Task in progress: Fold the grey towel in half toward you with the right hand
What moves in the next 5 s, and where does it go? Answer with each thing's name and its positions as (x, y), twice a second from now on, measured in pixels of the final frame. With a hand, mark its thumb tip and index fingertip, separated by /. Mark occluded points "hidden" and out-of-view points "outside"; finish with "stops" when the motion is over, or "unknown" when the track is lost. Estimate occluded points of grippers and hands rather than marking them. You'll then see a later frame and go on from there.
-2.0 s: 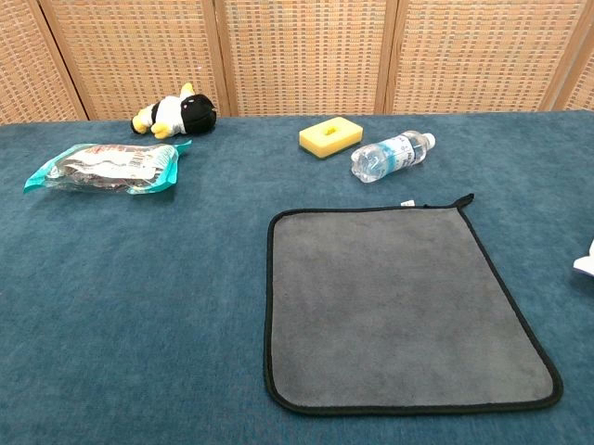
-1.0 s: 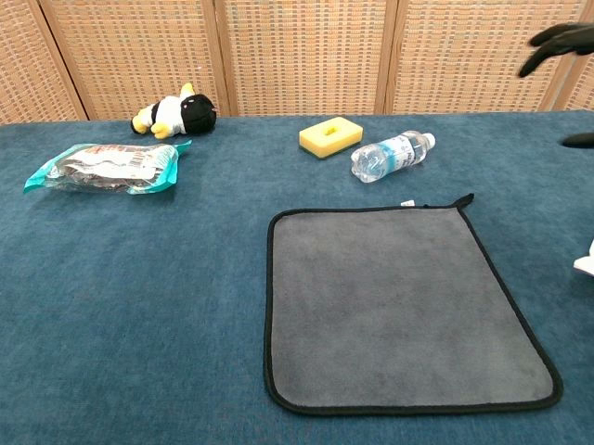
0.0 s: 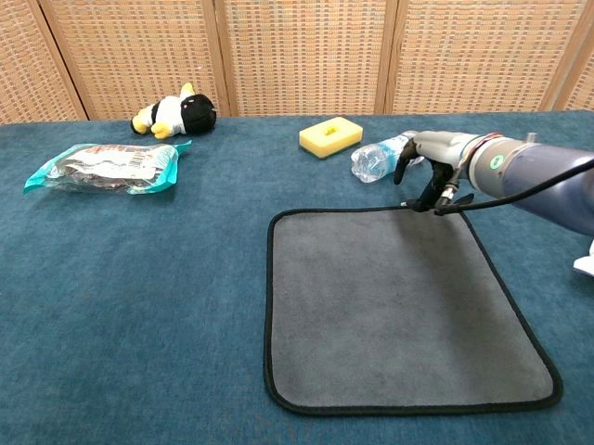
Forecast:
grey and green towel: (395, 310) (395, 310) (395, 309) (395, 309) (395, 308) (397, 315) (401, 328) (404, 339) (406, 344) stops
right robot hand: (407, 203)/(396, 184) (395, 218)/(386, 201) (396, 224)/(388, 209) (394, 224)/(391, 212) (391, 220)/(389, 209) (403, 248)/(399, 236) (423, 298)/(417, 288) (437, 342)/(431, 332) (459, 362)/(450, 352) (464, 372)/(454, 362) (456, 321)/(411, 272)

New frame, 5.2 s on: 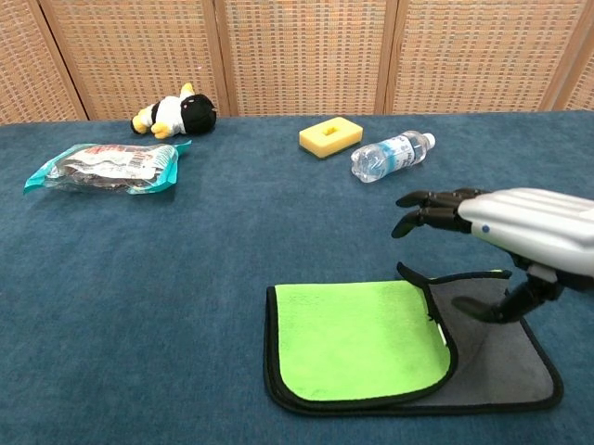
grey and green towel: (406, 345) (406, 345) (406, 345) (406, 345) (407, 344) (408, 343) (410, 344) (417, 348) stops
right robot hand: (453, 301)/(394, 235) (443, 267)/(414, 245) (447, 285)/(423, 269) (468, 296)/(452, 280) (471, 299)/(464, 281) (488, 310)/(479, 286) (529, 331)/(525, 315) (572, 358)/(556, 344) (586, 348)/(541, 308) (592, 329)/(516, 256) (592, 246)/(557, 172)

